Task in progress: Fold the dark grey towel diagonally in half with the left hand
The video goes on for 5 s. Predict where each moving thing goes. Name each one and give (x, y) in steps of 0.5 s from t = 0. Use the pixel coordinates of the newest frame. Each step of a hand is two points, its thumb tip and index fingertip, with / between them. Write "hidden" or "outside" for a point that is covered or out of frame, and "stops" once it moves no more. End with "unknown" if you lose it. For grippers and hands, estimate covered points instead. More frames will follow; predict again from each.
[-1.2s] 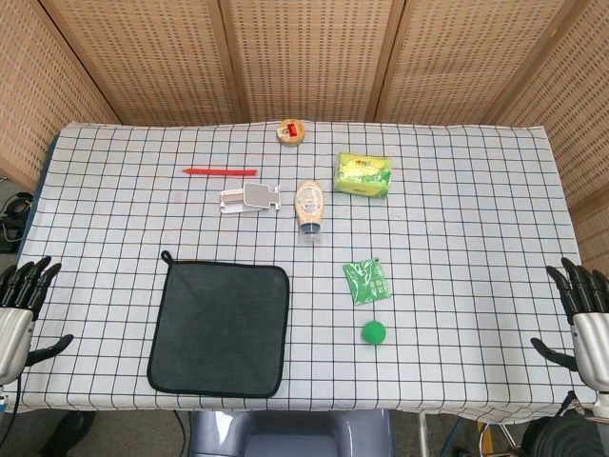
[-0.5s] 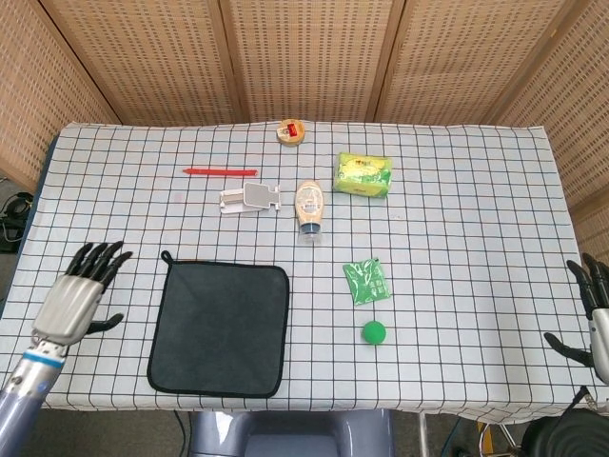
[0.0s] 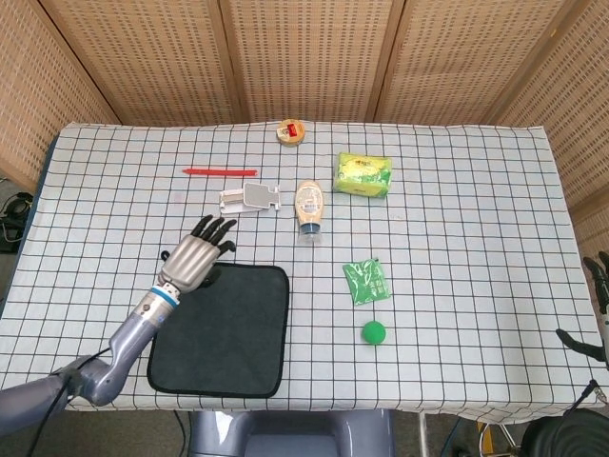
dark grey and yellow towel: (220, 328) (220, 328) (220, 328) (220, 328) (220, 328) (219, 329) (219, 330) (217, 332) (211, 337) (205, 343) (200, 346)
left robot hand: (234, 250)/(237, 221) (273, 265)/(284, 231) (292, 267)/(306, 232) (291, 269)/(306, 233) (286, 271)/(303, 234) (282, 274)/(300, 236) (272, 283)/(292, 242) (244, 308)/(266, 265) (215, 335)/(237, 291) (190, 356)/(214, 310) (174, 367)/(199, 322)
right robot hand: (556, 330)/(583, 258) (557, 328)/(583, 256) (561, 327)/(589, 255) (564, 327)/(593, 255) (564, 327)/(594, 254) (564, 327)/(595, 254) (564, 327)/(595, 254) stops

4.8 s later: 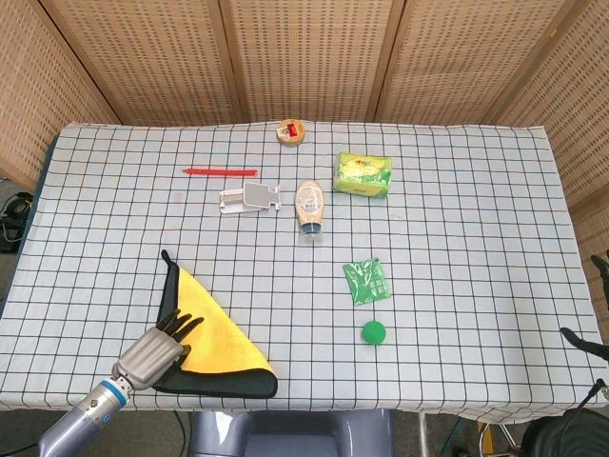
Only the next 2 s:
left robot hand: (179, 365)/(204, 319) (167, 371)/(192, 327) (160, 374)/(185, 329) (153, 377)/(178, 332) (152, 379)/(177, 335)

